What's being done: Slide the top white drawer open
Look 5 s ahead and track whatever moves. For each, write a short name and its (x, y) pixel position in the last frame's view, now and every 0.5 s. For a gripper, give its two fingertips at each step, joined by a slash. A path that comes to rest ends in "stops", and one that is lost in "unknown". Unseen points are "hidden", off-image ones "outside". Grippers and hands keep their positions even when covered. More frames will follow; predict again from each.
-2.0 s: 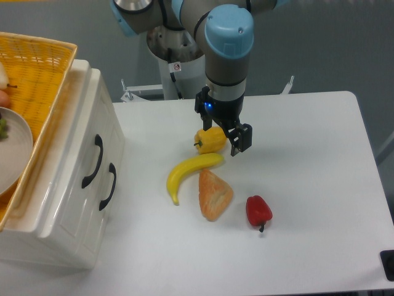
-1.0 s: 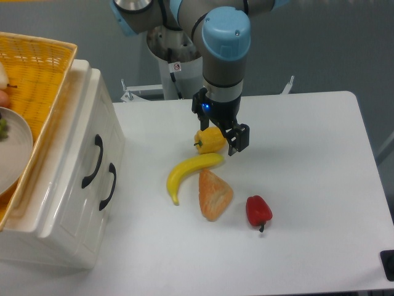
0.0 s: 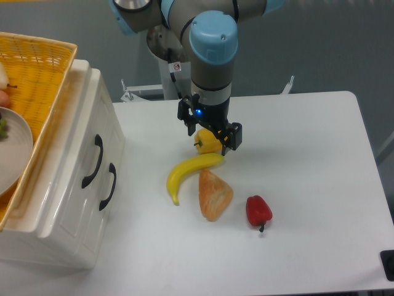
gripper: (223, 152)/(192, 134) (222, 151)/(189, 137) (201, 158)/(165, 148) (190, 164)/(154, 154) (181, 169)/(143, 163) (164, 172)/(125, 166) (156, 172)/(118, 165) (151, 169)/(114, 162) (146, 169)/(109, 161) (142, 167)/(105, 158) (138, 165)/(101, 157)

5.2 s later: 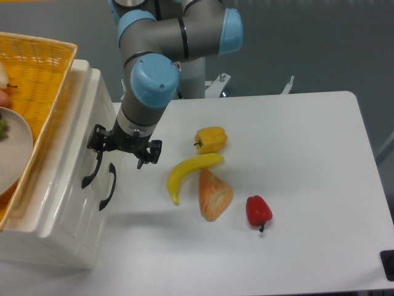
white top drawer with black handle: (44, 157) (44, 157) (44, 157) (44, 157) (44, 157) (44, 157) (44, 157) (46, 157) (47, 157) (50, 157) (54, 158)
gripper: (137, 165)/(100, 157) (135, 165)/(98, 156) (134, 166)/(97, 157) (133, 166)/(96, 157) (133, 167)/(97, 159) (133, 167)/(97, 158) (135, 168)/(98, 159) (136, 168)/(99, 159) (137, 168)/(100, 160) (141, 168)/(105, 160) (145, 169)/(108, 161)

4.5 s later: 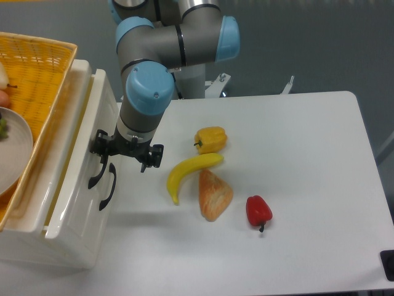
white top drawer with black handle: (50, 157) (54, 158) (58, 158) (63, 159) (68, 159) (71, 159) (73, 160) (77, 160) (81, 160) (84, 161) (86, 161)
gripper: (141, 168)/(105, 160) (145, 169)/(108, 161) (150, 170)/(113, 161) (155, 171)/(118, 162) (162, 170)/(126, 161) (164, 171)/(128, 163) (167, 173)/(130, 163) (172, 173)/(136, 163) (177, 172)/(140, 163) (179, 173)/(143, 163) (181, 173)/(145, 164)

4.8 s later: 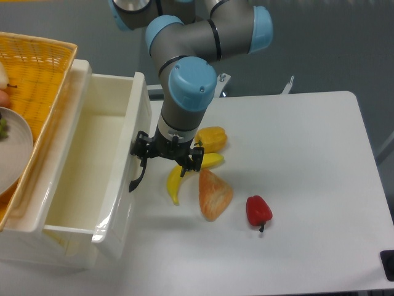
white top drawer with black handle: (85, 161) (88, 161) (92, 162) (95, 162) (100, 163) (109, 165) (115, 167) (116, 166) (111, 165) stops
gripper: (181, 173)/(144, 164) (183, 175)/(147, 166) (188, 175)/(152, 165) (192, 176)/(156, 166) (196, 179)/(159, 169) (204, 180)/(168, 170) (216, 183)/(180, 174) (215, 183)/(179, 174) (209, 176)/(172, 167) (212, 175)/(175, 166) (238, 180)/(201, 173)

